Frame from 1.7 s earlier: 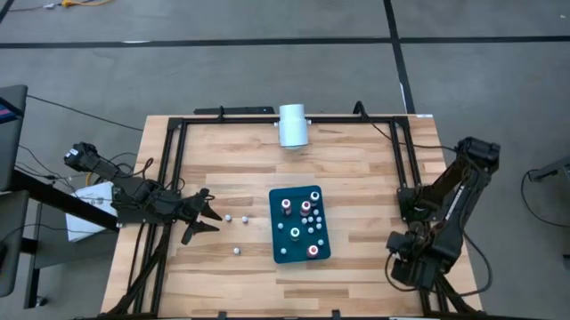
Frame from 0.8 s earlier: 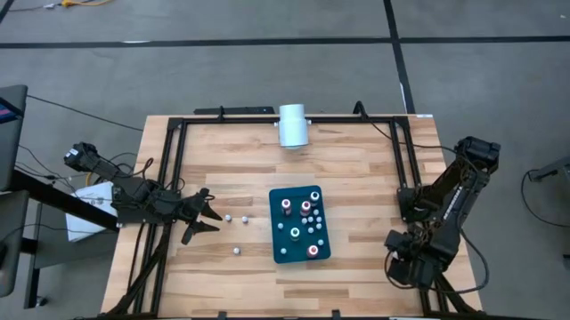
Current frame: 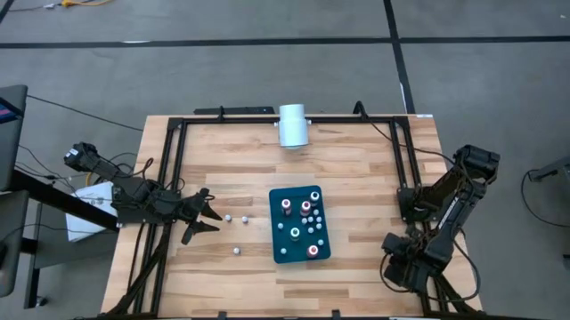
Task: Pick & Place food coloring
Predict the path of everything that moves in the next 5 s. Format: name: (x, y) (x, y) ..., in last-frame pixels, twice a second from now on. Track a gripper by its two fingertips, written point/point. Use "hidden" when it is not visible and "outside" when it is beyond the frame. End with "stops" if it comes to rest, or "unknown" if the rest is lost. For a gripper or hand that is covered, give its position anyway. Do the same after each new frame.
dark food coloring bottle: (314, 198) (314, 198) (314, 198) (314, 198) (314, 198) (314, 198) hidden hidden hidden hidden (294, 198)
robot's right gripper: (392, 258)/(396, 252) (393, 257)/(395, 254) (389, 257)/(391, 254) (367, 250)/(369, 248) (335, 236)/(335, 234) (313, 229)/(313, 226) (308, 234)/(309, 231) (306, 228)/(307, 225) (306, 225)/(307, 222) (306, 227)/(307, 224) (305, 229)/(306, 226)

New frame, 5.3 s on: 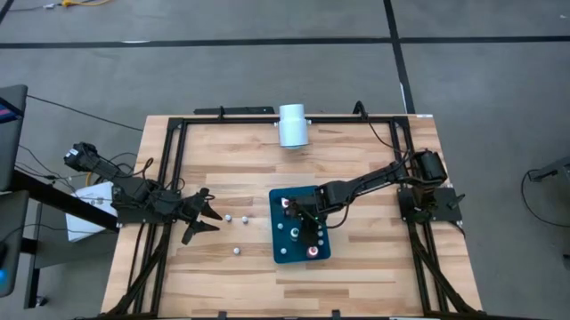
robot's left gripper: (223, 220)/(220, 229) (223, 220)/(220, 229) (223, 220)/(220, 229) (223, 220)/(220, 229) (222, 220)/(220, 229) (222, 220)/(220, 229) (222, 220)/(220, 228) (224, 213)/(223, 221) (224, 212)/(223, 220) (224, 211)/(224, 219) (222, 207)/(223, 215)
robot's right gripper: (304, 229)/(305, 226) (304, 228)/(305, 225) (303, 230)/(306, 222) (301, 227)/(303, 216) (305, 223)/(308, 210) (313, 226)/(318, 214) (316, 221)/(323, 209) (335, 208)/(342, 196) (346, 203)/(351, 192) (340, 211)/(344, 201) (339, 212)/(343, 202)

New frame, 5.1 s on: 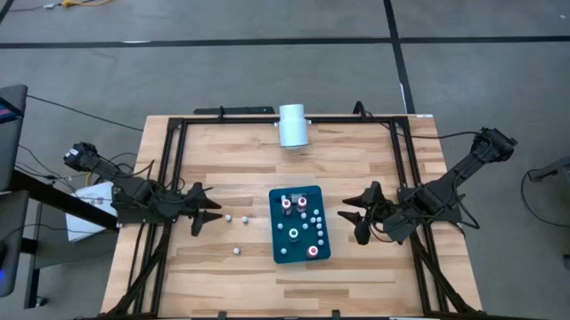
small white-capped vial: (228, 218) (228, 218) (228, 218) (229, 217) (229, 217) (230, 217) (230, 217) (232, 219) (239, 214) (252, 208) (273, 209)
robot's left gripper: (222, 208)/(223, 216) (221, 212)/(222, 220) (223, 211)/(225, 219) (228, 214)/(229, 222) (231, 214)/(233, 222) (234, 213)/(236, 221) (234, 215)/(235, 220) (237, 219)/(237, 222) (243, 220)/(244, 223) (256, 202)/(257, 205) (280, 209)/(281, 212)

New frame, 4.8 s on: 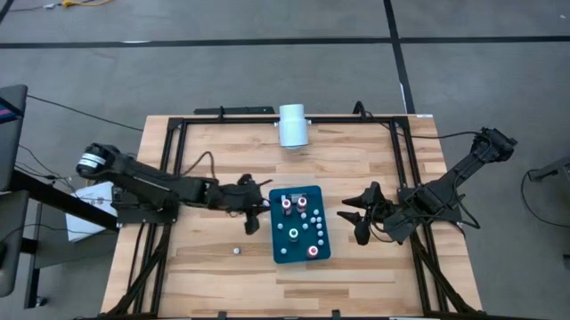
small white-capped vial: (265, 204) (285, 217) (282, 214) (279, 211) (281, 212) (281, 214) (281, 214) (281, 214) (282, 216) (284, 219) (285, 221)
robot's left gripper: (271, 203)/(271, 206) (289, 218)/(289, 221) (283, 216)/(284, 219) (283, 211)/(284, 215) (282, 215)/(283, 218) (283, 216)/(284, 219) stops

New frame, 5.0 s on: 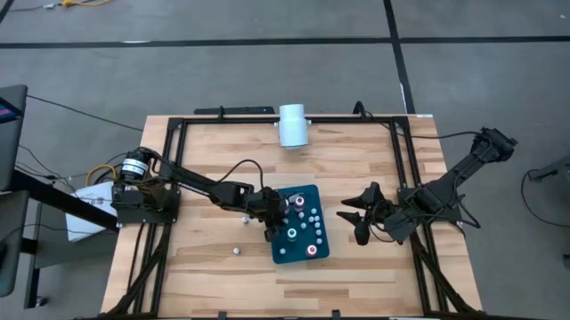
robot's left gripper: (283, 217)/(285, 223) (282, 216)/(285, 224) (280, 210)/(282, 219) (264, 196)/(267, 206) (235, 193)/(241, 202) (230, 218)/(235, 226) (227, 220)/(232, 227) (224, 238)/(228, 247) (226, 244)/(228, 253) (231, 248)/(234, 257) (233, 243)/(236, 252)

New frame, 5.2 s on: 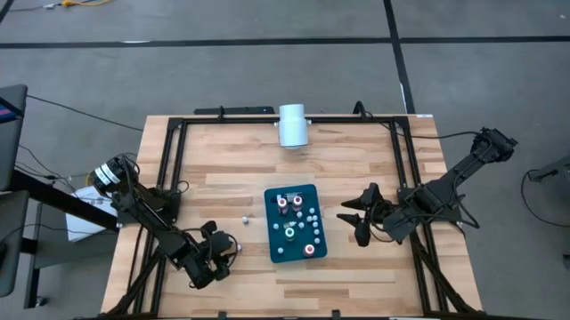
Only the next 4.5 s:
robot's left gripper: (233, 243)/(236, 252) (236, 240)/(239, 250) (239, 238)/(242, 247) (239, 236)/(243, 245) (239, 238)/(242, 247) (239, 237)/(242, 246) (240, 240)/(241, 243) (241, 244)/(242, 247) (246, 250)/(247, 253) (251, 246)/(251, 249)

